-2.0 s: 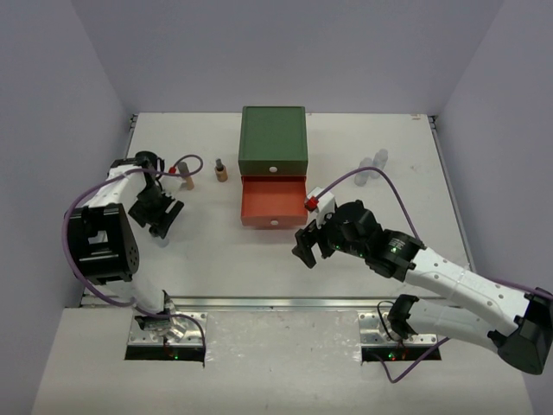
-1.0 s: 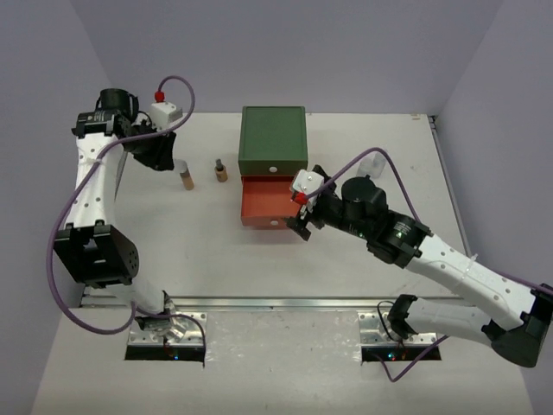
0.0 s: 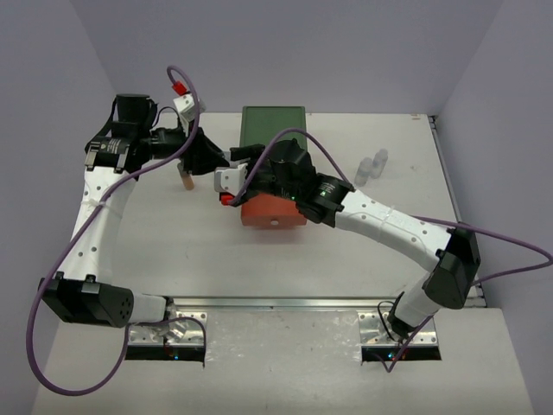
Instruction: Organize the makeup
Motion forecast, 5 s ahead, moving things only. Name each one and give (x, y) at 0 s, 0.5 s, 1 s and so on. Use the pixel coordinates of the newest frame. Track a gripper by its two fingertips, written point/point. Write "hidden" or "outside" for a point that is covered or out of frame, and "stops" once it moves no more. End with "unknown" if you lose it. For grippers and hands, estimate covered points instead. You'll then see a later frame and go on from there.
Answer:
slim clear bottle with black cap: (231, 156) (247, 175) hidden (272, 215) stops
clear plastic bottle: (364, 171) (364, 171) (364, 171) (364, 171) (364, 171) (364, 171) (364, 171) (362, 170) (356, 167) (332, 160) (297, 169)
robot's left gripper: (226, 156)/(229, 162) (224, 161)/(234, 183) (213, 152)/(233, 167) (208, 136)/(231, 146) (217, 118)/(240, 127) (231, 123)/(254, 133) (230, 121)/(252, 132) (229, 118)/(252, 130) (229, 118)/(251, 131) (231, 109)/(252, 127) (237, 117)/(248, 148)
robot's right gripper: (228, 178)/(230, 152) (240, 176)/(241, 164) (281, 210)/(281, 200) (273, 207)/(275, 184) (309, 150)/(332, 134) (358, 148)/(384, 153) (355, 159)/(375, 164) (360, 160)/(372, 163) (360, 163)/(370, 165) (353, 136)/(364, 136) (292, 169)/(301, 164)

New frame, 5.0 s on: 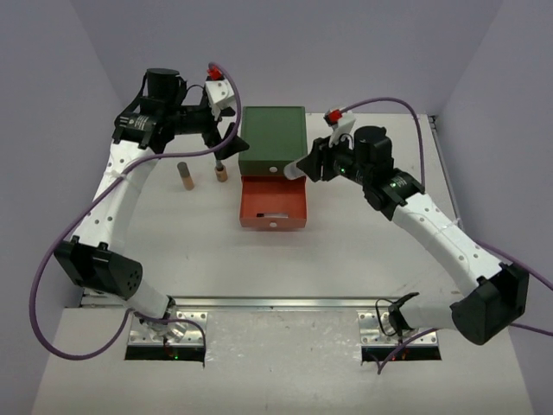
clear plastic bottle: (300, 168) (265, 189) (262, 192) (263, 200) (265, 206) stops
clear plastic bottle: hidden (378, 163) (378, 163) (378, 163) (378, 163) (378, 163) (378, 163) (378, 163) (378, 163) (380, 166) (323, 151)
robot's left gripper: (237, 114)/(249, 145) (229, 124)/(246, 149) (224, 111)/(248, 128) (222, 109)/(247, 124) (222, 107)/(247, 123) (223, 108)/(248, 124) (223, 109)/(248, 124) (224, 116)/(249, 131) (222, 121)/(246, 136) stops
robot's right gripper: (299, 162)/(309, 158) (263, 185)/(271, 180) (258, 187)/(266, 183) (257, 193)/(265, 190) (258, 199)/(271, 193) (260, 199)/(274, 187) (335, 126)/(357, 124) (378, 141)/(402, 151) (369, 150)/(390, 157) (375, 160)/(384, 163) (348, 128)/(359, 126)

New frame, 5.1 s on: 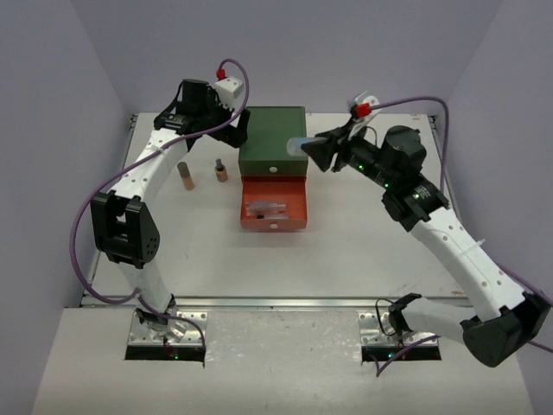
slim clear bottle with black cap: (272, 217) (272, 217) (272, 217) (272, 217) (272, 217) (272, 217) (272, 217) (272, 216) (274, 206) hidden hidden
clear plastic bottle: (307, 146) (261, 194) (262, 185) (264, 187) (270, 190) (271, 191) (271, 191) (271, 190) (272, 182) hidden hidden
red drawer: (273, 203) (273, 203) (273, 203) (273, 203) (273, 203) (273, 203) (273, 203) (273, 202) (275, 191) (274, 169) (273, 165)
robot's right gripper: (303, 144)/(313, 137) (250, 188)/(258, 181) (249, 184)/(257, 178) (251, 186)/(261, 180) (253, 190)/(267, 178) (258, 187)/(271, 177) (275, 239)/(283, 235) (276, 232)/(277, 232) (281, 211)/(281, 211) (279, 186)/(279, 186) (280, 182)/(280, 182)

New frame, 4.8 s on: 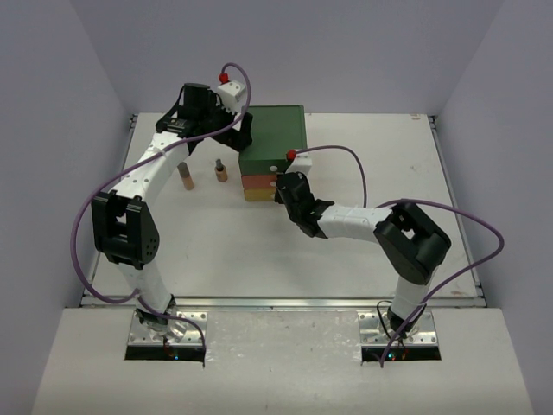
yellow drawer: (273, 179) (273, 179) (273, 179) (273, 179) (273, 179) (273, 179) (274, 184) (275, 201) (276, 208) stops
robot's left gripper: (230, 126)/(252, 141) (230, 126)/(252, 141) (230, 126)/(253, 141) (230, 127)/(253, 141) (230, 127)/(253, 141) (230, 127)/(252, 141) (230, 127)/(252, 141) (231, 126)/(253, 141) (230, 124)/(253, 138) (224, 117)/(248, 131) (179, 113)/(205, 125)
robot's right gripper: (280, 182)/(280, 182) (277, 192)/(284, 192) (269, 203)/(284, 202) (269, 199)/(282, 200) (268, 194)/(277, 196) (273, 194)/(276, 194) (273, 195)/(276, 195) (277, 224)/(279, 224) (275, 236)/(288, 229) (281, 249)/(299, 231) (285, 252)/(302, 229)

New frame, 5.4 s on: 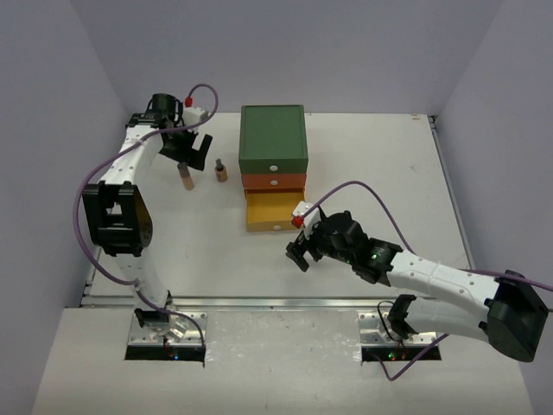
tall beige foundation tube with dark cap: (186, 176) (186, 176) (190, 167) (208, 151) (231, 154) (239, 164) hidden hidden hidden hidden (270, 196)
robot's left gripper: (178, 157)/(202, 169) (179, 172)/(192, 179) (184, 179)/(190, 181) (202, 135)/(207, 140) (228, 156)/(230, 161) (234, 167)/(236, 172) (233, 164)/(241, 182) (189, 141)/(212, 153) (199, 175)/(218, 185) (207, 175)/(223, 183) (220, 173)/(227, 176)
robot's right gripper: (286, 253)/(303, 229) (287, 252)/(304, 228) (287, 249)/(303, 224) (261, 201)/(276, 169) (236, 175)/(248, 142) (242, 170)/(245, 161) (268, 197)/(270, 188) (278, 206)/(279, 199) (279, 211)/(279, 193) (280, 202)/(283, 182) (287, 210)/(293, 190)

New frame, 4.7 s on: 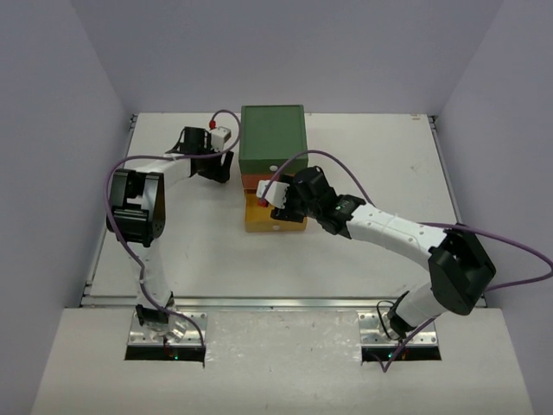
tall beige foundation tube with dark cap: (270, 197) (270, 196) (270, 195) (272, 214) (272, 222) stops
small tan foundation bottle: hidden hidden (197, 145) (224, 151) (231, 153) (232, 153) (234, 157) (258, 200) hidden hidden hidden
robot's left gripper: (214, 171)/(229, 178) (217, 173)/(224, 176) (200, 142)/(207, 144) (232, 155)/(235, 157) (236, 159)/(239, 161) (236, 159)/(239, 162) (231, 159)/(241, 169) (206, 143)/(226, 153) (194, 146)/(218, 155) (193, 147)/(217, 156) (206, 132)/(229, 143)
robot's right gripper: (285, 207)/(289, 187) (287, 210)/(293, 190) (268, 197)/(277, 171) (236, 181)/(247, 152) (229, 170)/(237, 151) (230, 166)/(235, 154) (235, 171)/(240, 159) (271, 210)/(272, 198) (286, 212)/(284, 202) (282, 207)/(279, 191) (273, 208)/(275, 186)

